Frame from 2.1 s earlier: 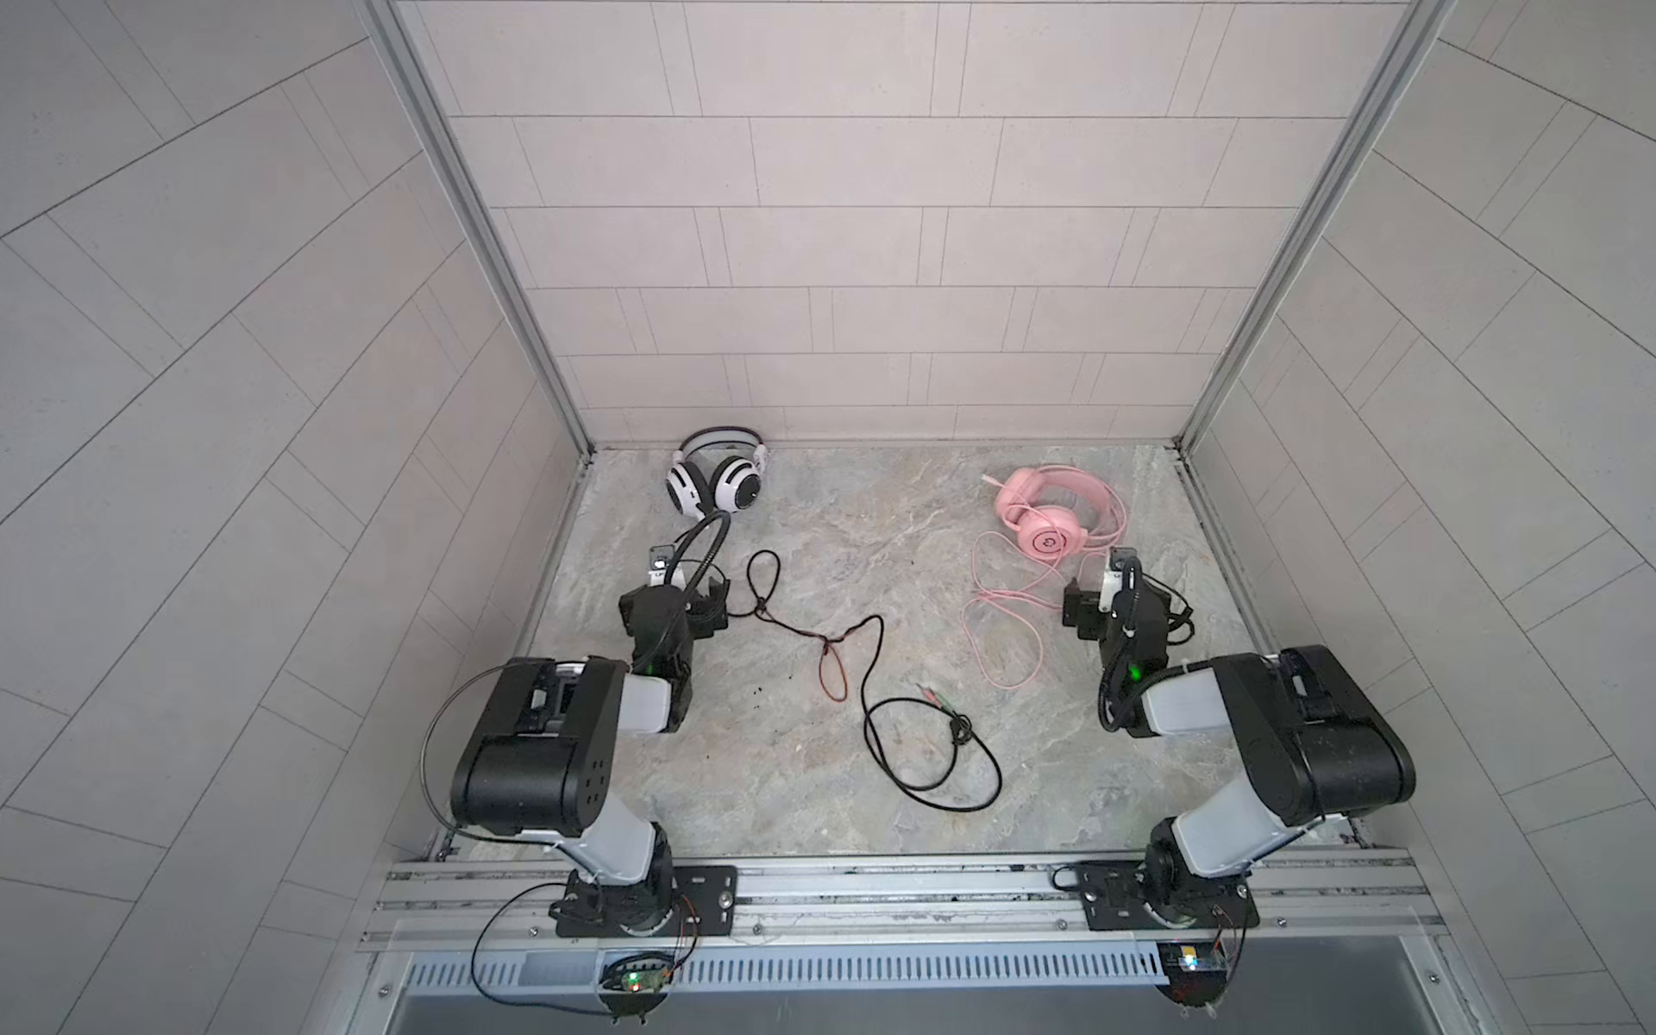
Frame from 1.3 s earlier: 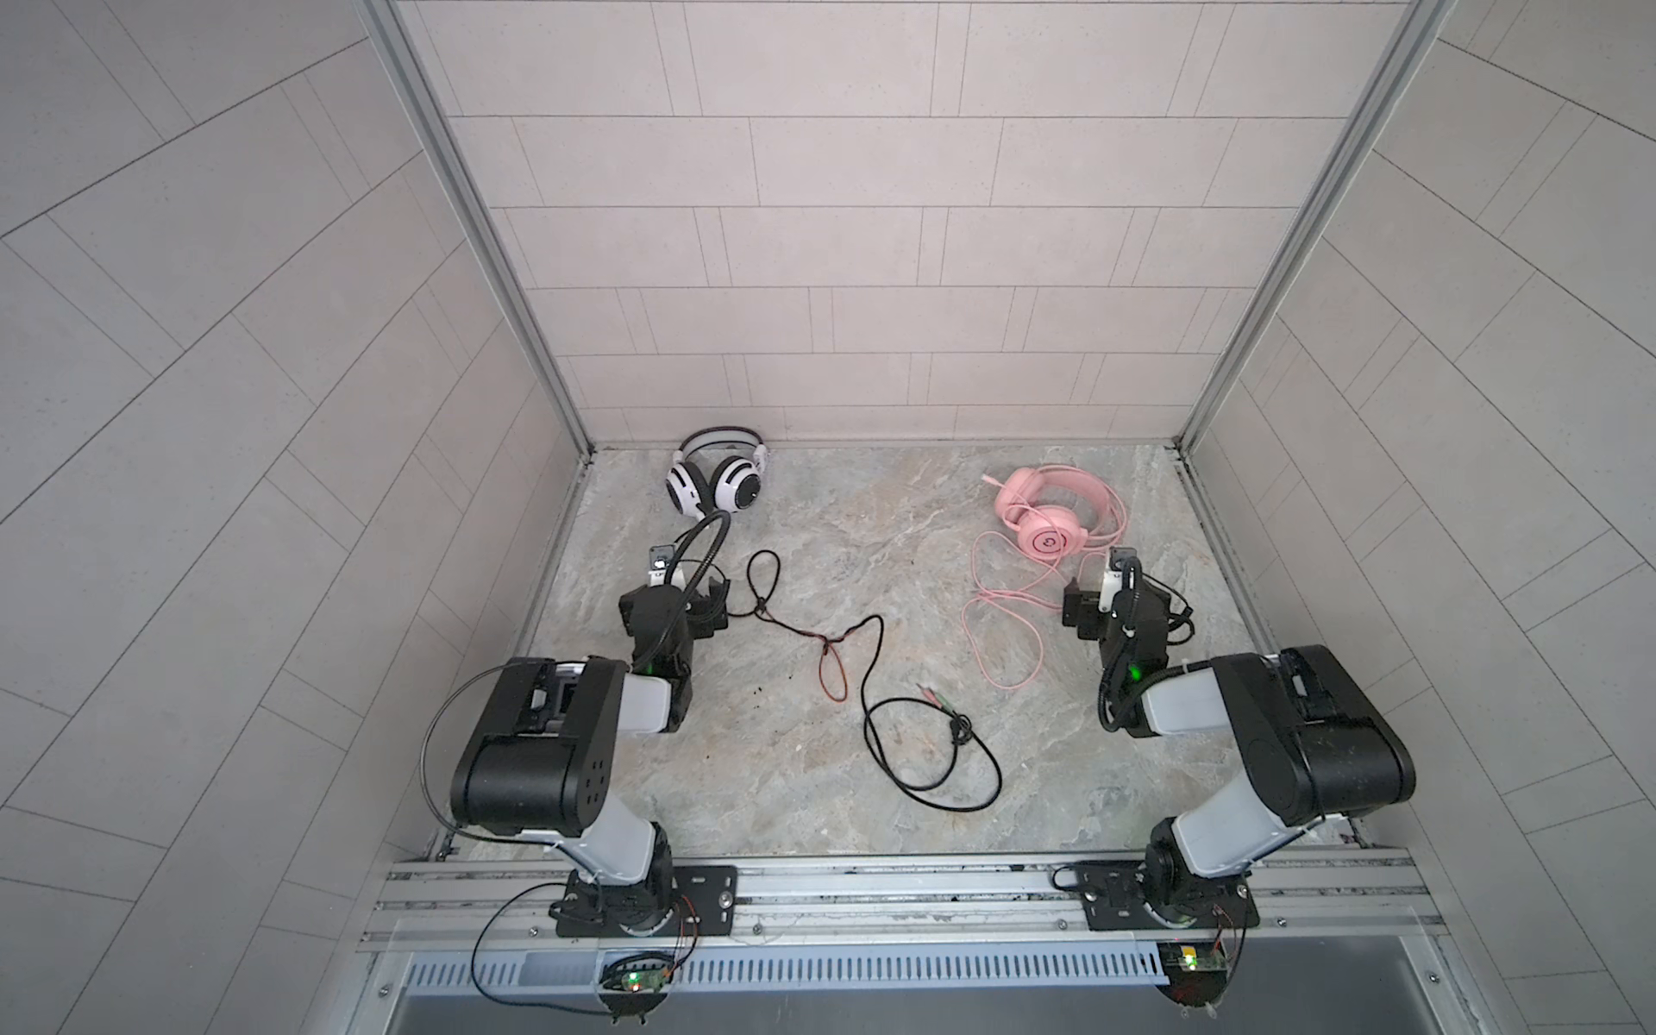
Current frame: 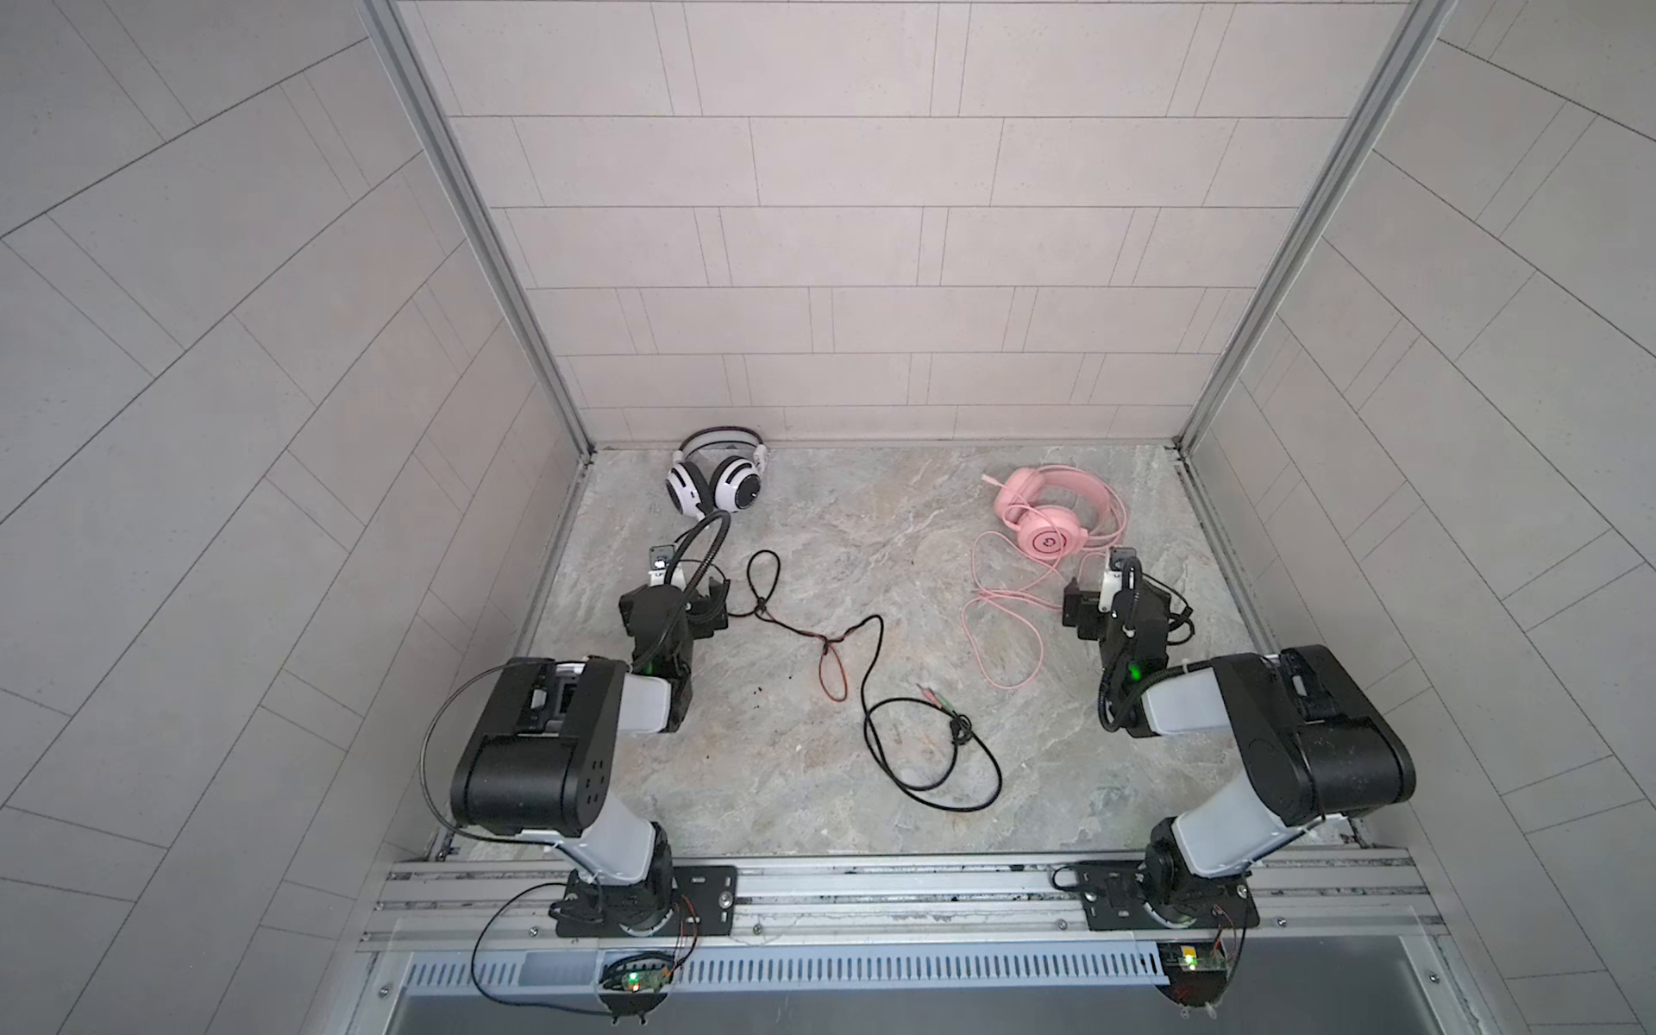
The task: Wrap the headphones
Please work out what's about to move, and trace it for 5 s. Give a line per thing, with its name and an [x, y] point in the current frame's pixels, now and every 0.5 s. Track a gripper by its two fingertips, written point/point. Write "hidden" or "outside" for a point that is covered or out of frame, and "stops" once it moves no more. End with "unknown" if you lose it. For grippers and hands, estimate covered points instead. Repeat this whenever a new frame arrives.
white and black headphones: [717, 474] [717, 474] [717, 474] [717, 474] [717, 474] [717, 474] [717, 474] [712, 471] [710, 478] [709, 486] [725, 513]
left gripper: [722, 574]/[727, 600] [709, 567]/[717, 593] [684, 557]/[701, 581] [704, 510]/[724, 536] [707, 489]/[721, 518] [711, 468]/[718, 501] [714, 448]/[714, 484] [704, 457]/[707, 494] [695, 474]/[703, 509] [686, 492]/[699, 525] [695, 518]/[707, 552]
right gripper: [1066, 611]/[1074, 582] [1097, 561]/[1113, 525] [1049, 580]/[1050, 547] [950, 624]/[929, 593] [944, 630]/[924, 599] [939, 636]/[919, 606] [934, 642]/[913, 613] [934, 639]/[913, 608] [933, 638]/[913, 607] [931, 637]/[913, 605] [903, 629]/[883, 598]

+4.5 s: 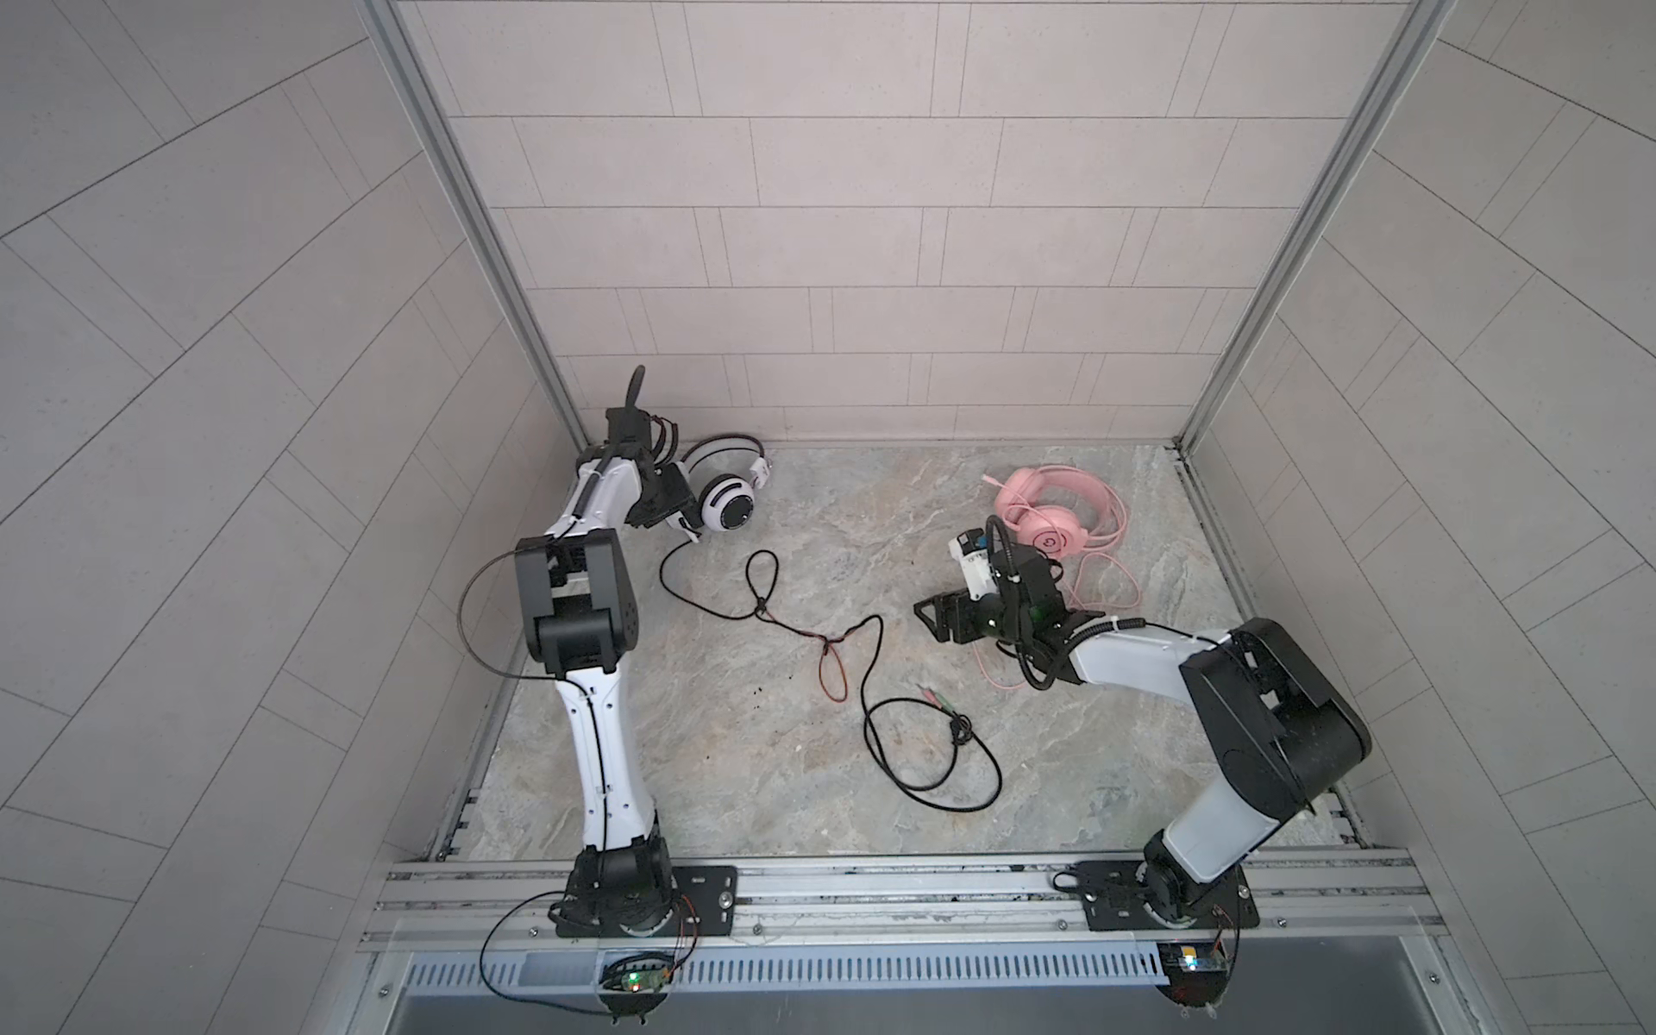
white and black headphones: [709, 486] [725, 513] [740, 540] [753, 561] [753, 561] [752, 563] [750, 564] [772, 566] [814, 583] [836, 616] [858, 649]
black and red headphone cable: [859, 678] [861, 685] [863, 693] [864, 699] [864, 699] [864, 699] [864, 699] [866, 699] [873, 699] [882, 701] [892, 703]
left gripper: [686, 492]/[699, 525] [695, 518]/[707, 552] [704, 545]/[715, 579] [712, 567]/[722, 600] [715, 568]/[725, 600] [715, 569]/[725, 600] [712, 569]/[722, 600] [714, 570]/[723, 594] [731, 573]/[737, 587] [767, 574]/[767, 593] [803, 576]/[798, 598]
right gripper: [931, 637]/[913, 605] [903, 629]/[883, 598] [874, 622]/[852, 591] [845, 609]/[822, 578] [812, 576]/[794, 545] [789, 554]/[773, 524] [783, 554]/[767, 527] [796, 557]/[780, 533] [824, 563]/[809, 544] [838, 587]/[825, 573] [853, 611]/[842, 602]

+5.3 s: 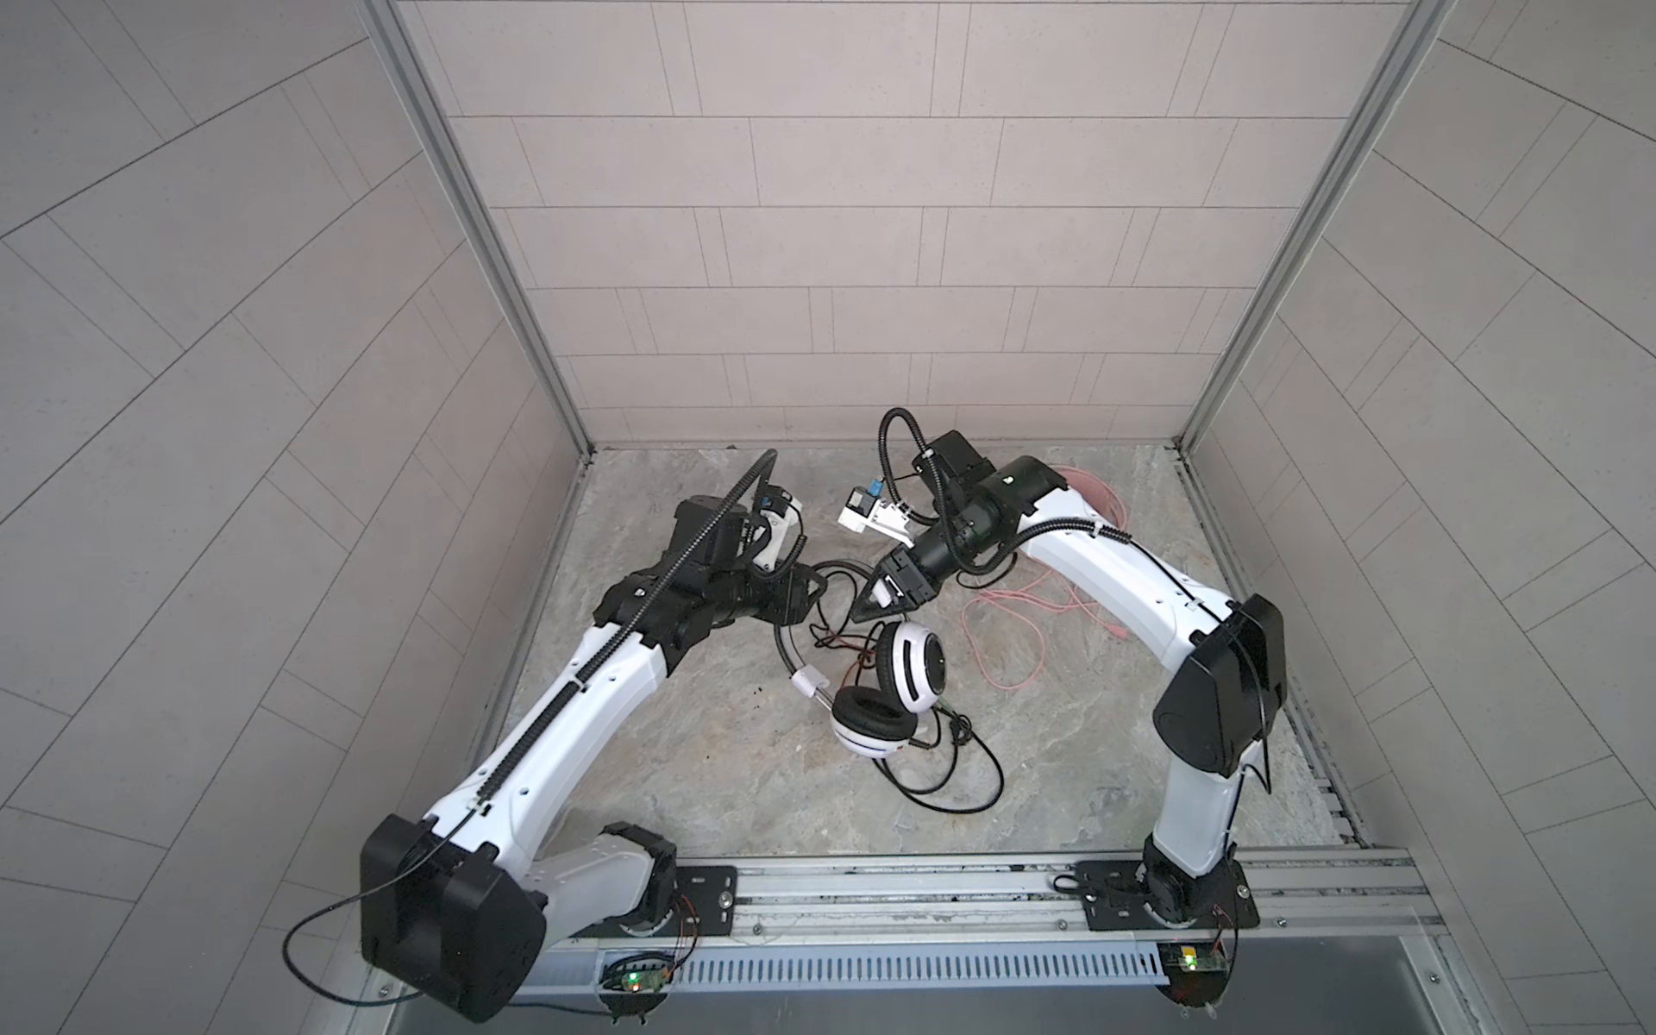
white and black headphones: [864, 665] [862, 658] [841, 618] [789, 499] [750, 388] [740, 386] [736, 383] [725, 382] [702, 376] [679, 370] [675, 378]
black and red headphone cable: [895, 704] [895, 703] [895, 700] [895, 696] [903, 660] [895, 657] [893, 657] [892, 654] [886, 651] stops
left gripper: [820, 580]/[812, 603] [805, 592]/[793, 616] [775, 584]/[766, 609] [714, 505]/[714, 523] [683, 398]/[680, 417] [678, 406]/[675, 422] [677, 406]/[674, 422] [669, 406]/[667, 422] [651, 406]/[649, 422] [633, 406]/[631, 422] [631, 417]/[629, 430]
right gripper: [859, 621]/[849, 613] [857, 615]/[849, 607] [875, 594]/[863, 581] [957, 561]/[937, 538] [880, 647]/[859, 621] [877, 616]/[856, 590] [848, 610]/[834, 586] [845, 599]/[834, 573] [841, 602]/[827, 577] [837, 606]/[820, 581] [823, 578]/[802, 555]

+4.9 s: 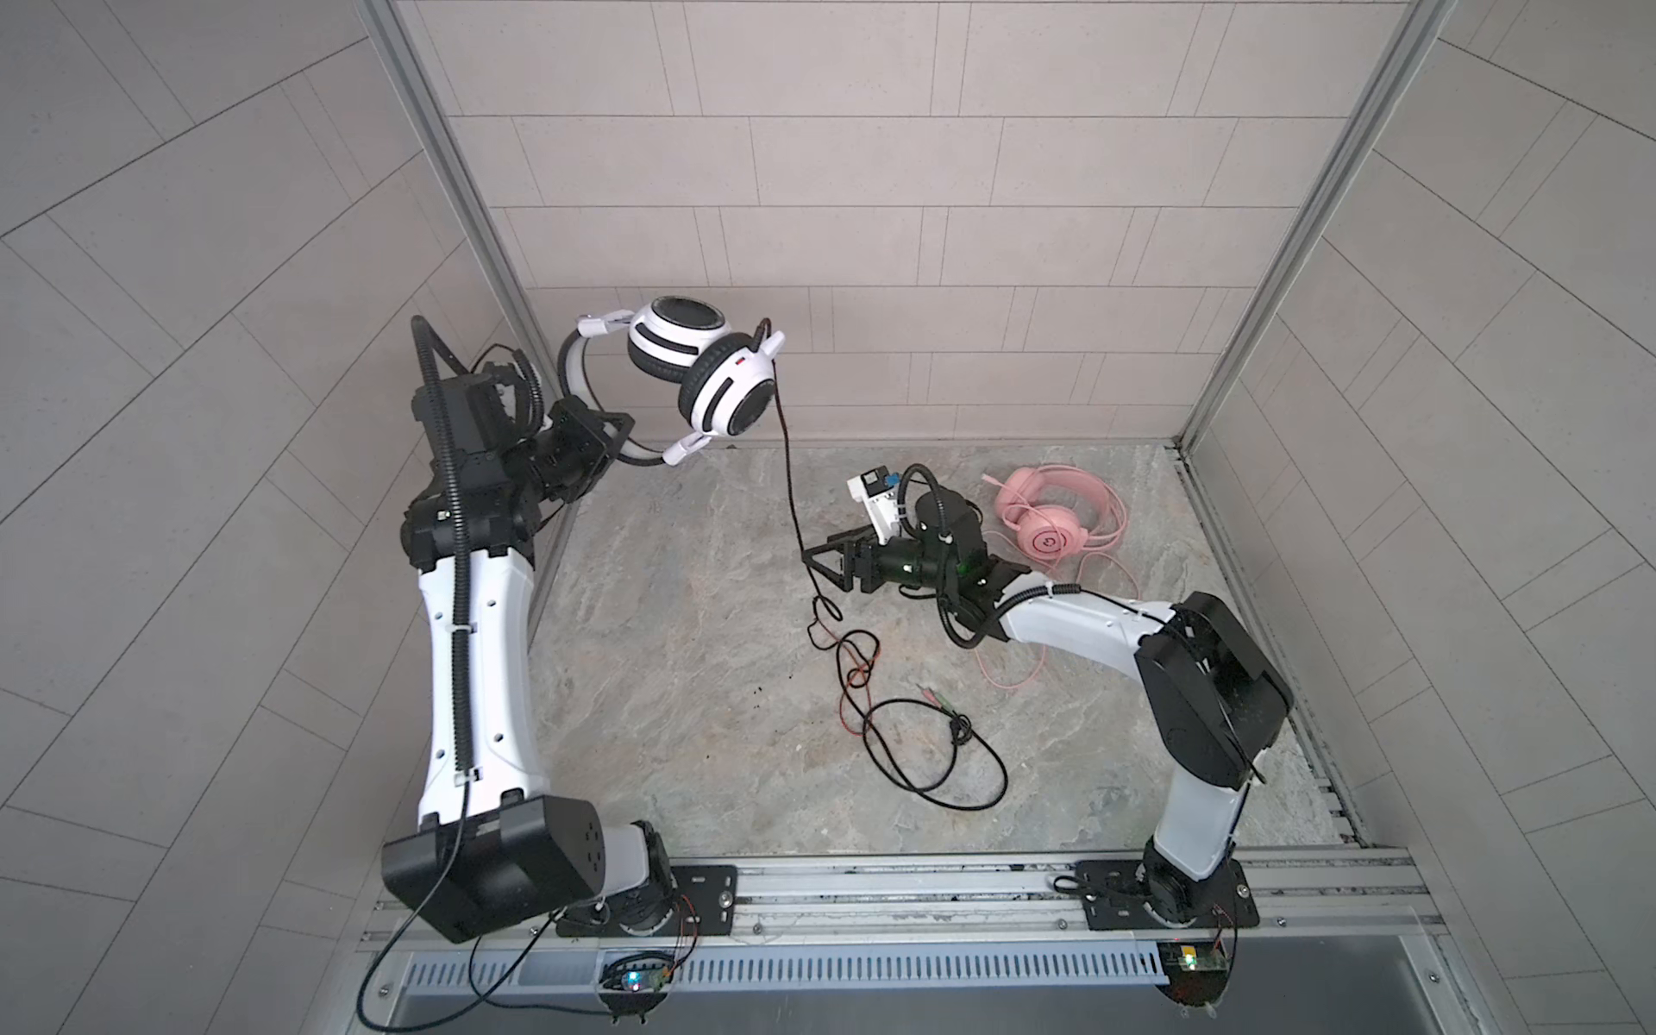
white and black headphones: [675, 378] [674, 382] [669, 392] [733, 444] [784, 510] [829, 552] [870, 587] [893, 592] [882, 553] [858, 505] [813, 436]
black and red headphone cable: [877, 647] [879, 650] [880, 654] [882, 678] [911, 685] [915, 678] [919, 674] [921, 677] [921, 672] [916, 662] [902, 647]
left gripper: [631, 417]/[629, 430] [631, 423]/[629, 435] [628, 435]/[626, 450] [661, 476]/[665, 492] [710, 509]/[710, 527] [762, 529]/[759, 547] [810, 545]/[804, 564] [840, 548]/[834, 564] [838, 525]/[835, 538] [816, 489]/[814, 504] [770, 437]/[769, 456]
right gripper: [823, 574]/[802, 551] [821, 604]/[802, 583] [826, 628]/[809, 608] [845, 656]/[832, 646] [896, 603]/[883, 593] [909, 573]/[896, 560] [916, 550]/[904, 534] [918, 542]/[905, 528] [930, 549]/[920, 535] [912, 569]/[903, 555] [871, 593]/[858, 578]

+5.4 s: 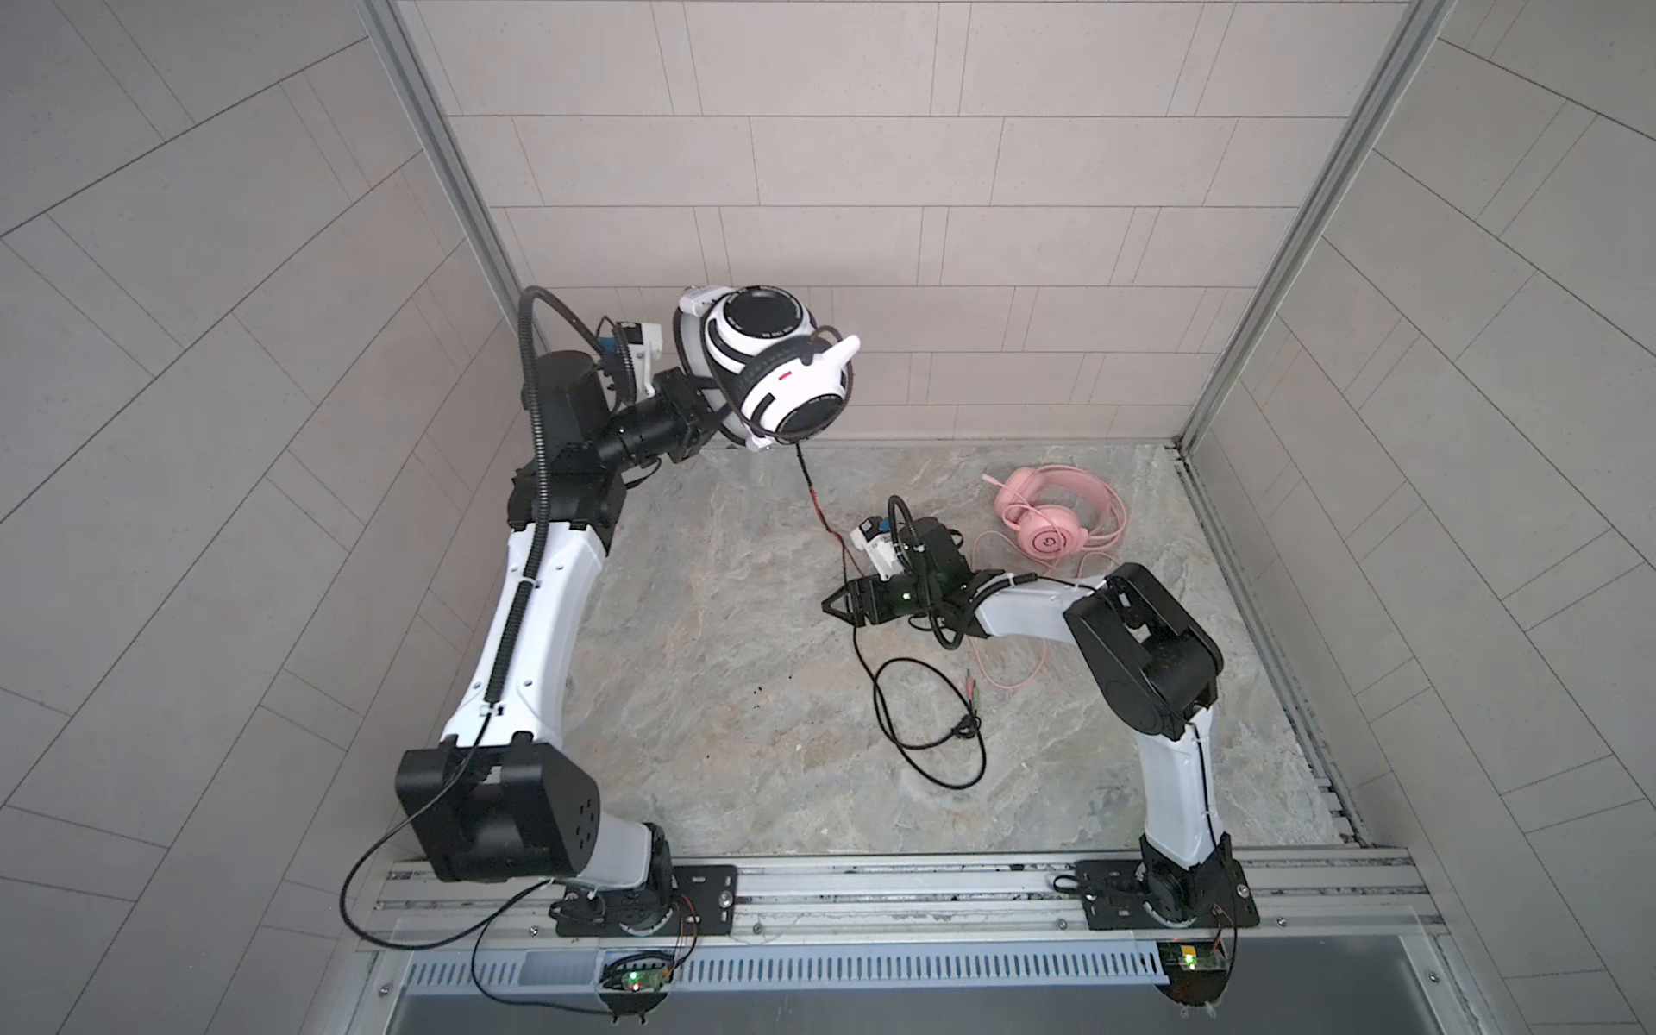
white and black headphones: [761, 365] [682, 324] [624, 294] [575, 268] [541, 235] [538, 230] [538, 231] [536, 232] [559, 248] [594, 272] [619, 272]
black and red headphone cable: [887, 634] [876, 630] [866, 625] [855, 619] [847, 622] [813, 622] [821, 626] [845, 632] [871, 635] [889, 636] [907, 628]
left gripper: [724, 388]/[724, 409] [663, 361]/[660, 383] [615, 336]/[608, 361] [572, 315]/[566, 341] [541, 285]/[538, 310] [538, 277]/[536, 303] [537, 282]/[533, 306] [532, 286]/[528, 310] [536, 305]/[534, 327] [552, 331]/[552, 349] [572, 321]/[570, 340]
right gripper: [836, 621]/[820, 603] [848, 646]/[834, 630] [859, 661]/[846, 646] [874, 669]/[863, 653] [882, 673]/[872, 657] [853, 683]/[841, 668] [870, 701]/[857, 683] [905, 721]/[892, 700] [950, 711]/[937, 692] [972, 694]/[959, 676] [888, 662]/[872, 644]

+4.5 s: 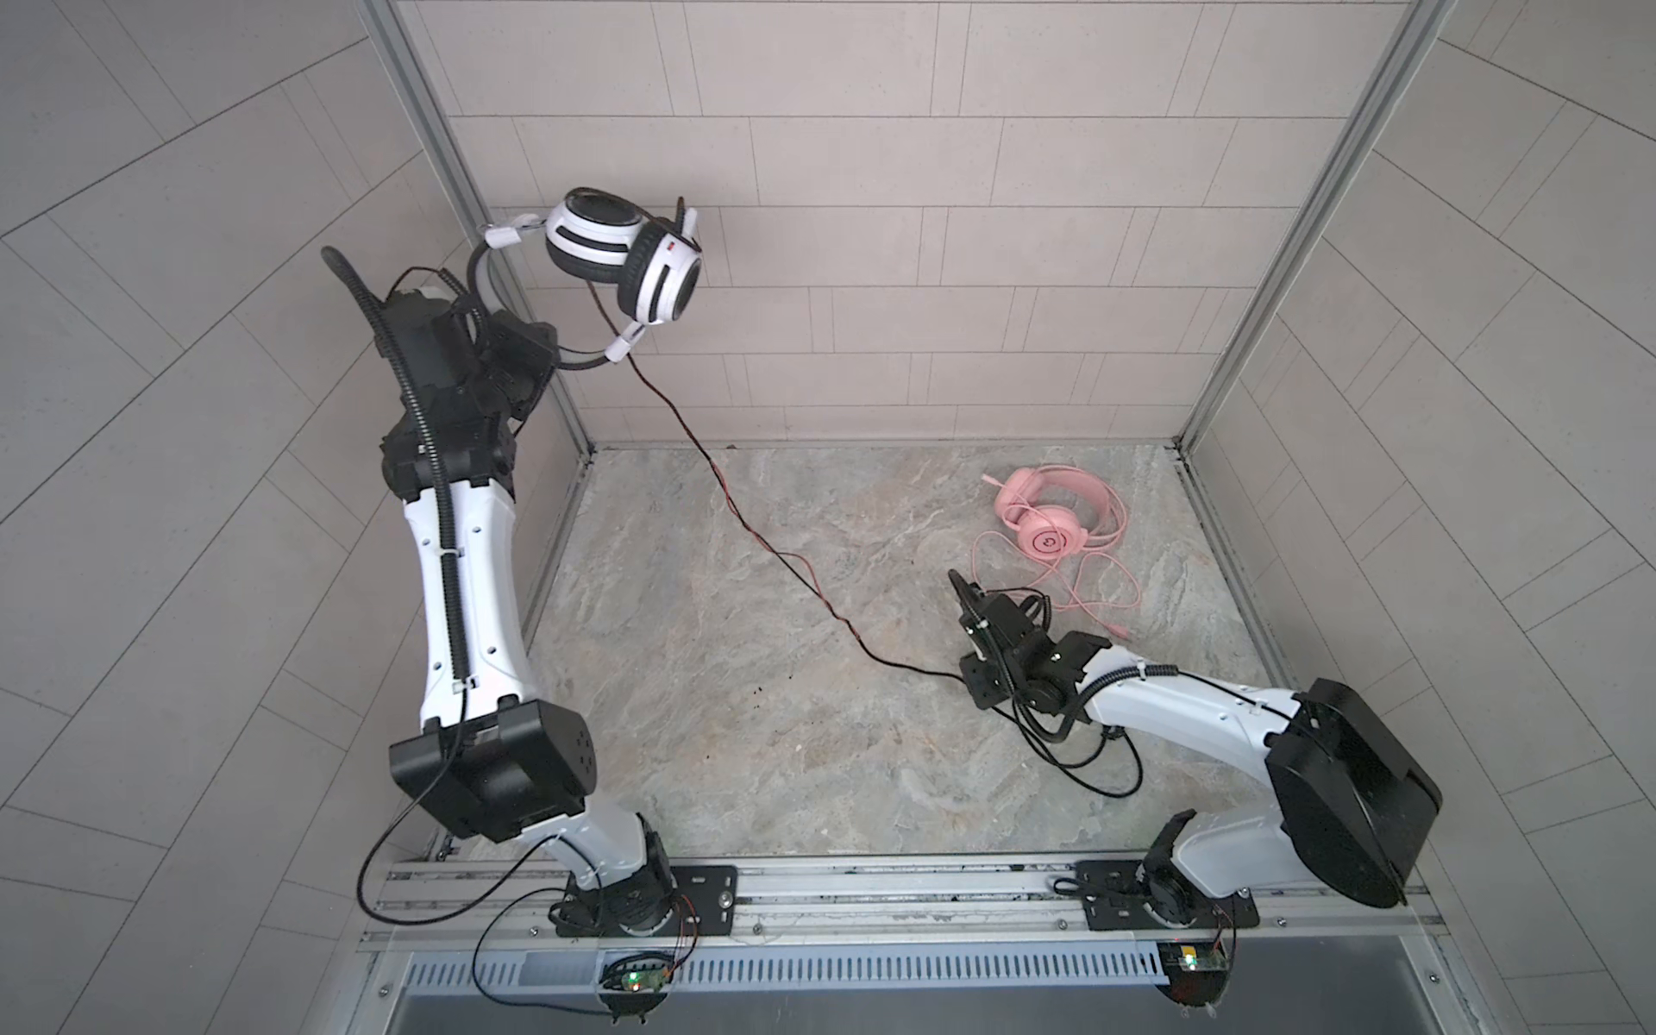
white and black headphones: [593, 272] [617, 272] [638, 271] [627, 277] [633, 347] [782, 431] [804, 434] [715, 380] [717, 355] [719, 330] [708, 321]
black and red headphone cable: [887, 637] [906, 628] [921, 621] [915, 626] [909, 651] [965, 662] [981, 661] [962, 652] stops
left gripper: [551, 331]/[551, 349] [571, 321]/[569, 341] [588, 312]/[585, 333] [590, 324]/[588, 344] [595, 401]/[595, 417] [717, 434]/[720, 455] [739, 444]/[743, 464] [662, 418]/[665, 434] [662, 390]/[662, 407] [662, 362]/[660, 380] [659, 358]/[657, 377]
right gripper: [978, 696]/[965, 678] [893, 664]/[878, 646] [820, 635]/[803, 617] [823, 642]/[807, 624] [839, 702]/[824, 681] [885, 699]/[869, 681] [918, 672]/[902, 654] [926, 693]/[910, 675] [885, 633]/[868, 614] [844, 573]/[826, 553] [839, 560]/[821, 537]

